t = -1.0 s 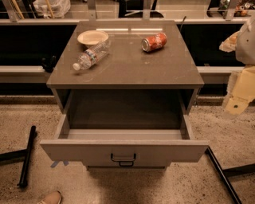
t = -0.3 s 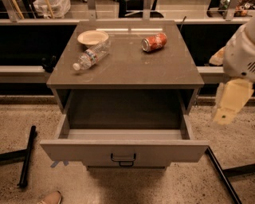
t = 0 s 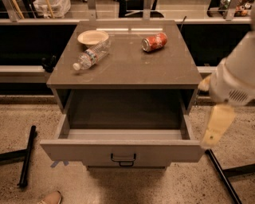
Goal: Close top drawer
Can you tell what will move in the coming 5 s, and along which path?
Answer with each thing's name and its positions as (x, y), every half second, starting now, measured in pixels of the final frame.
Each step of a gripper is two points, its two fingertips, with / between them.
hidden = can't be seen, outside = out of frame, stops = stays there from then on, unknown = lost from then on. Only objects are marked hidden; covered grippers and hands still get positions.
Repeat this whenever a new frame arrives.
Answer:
grey top drawer with black handle: (125, 127) (125, 127) (125, 127) (125, 127) (125, 129) (124, 132) (124, 135) stops
robot gripper with yellow fingers: (204, 147)/(199, 86) (196, 164)/(197, 122) (190, 162)/(194, 136) (190, 160)/(194, 137) (192, 159)/(193, 141) (193, 162)/(193, 147) (192, 173)/(192, 151) (191, 169)/(192, 121) (188, 162)/(187, 115) (187, 162)/(189, 137) (182, 171)/(183, 161)

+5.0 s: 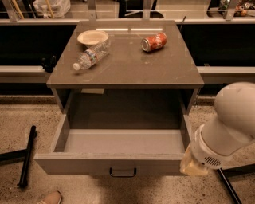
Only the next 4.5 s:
grey top drawer with black handle: (124, 135) (124, 133) (124, 126) (125, 120) (125, 120) (125, 119) (125, 115) (124, 110) (125, 108) (125, 107)
robot gripper with yellow fingers: (182, 171)/(183, 161) (181, 181)/(182, 171) (178, 179)/(179, 169) (176, 175)/(177, 165) (176, 168)/(177, 158) (175, 158)/(176, 149) (172, 147)/(174, 139) (170, 142)/(171, 134) (168, 136)/(169, 128) (168, 133)/(169, 126)

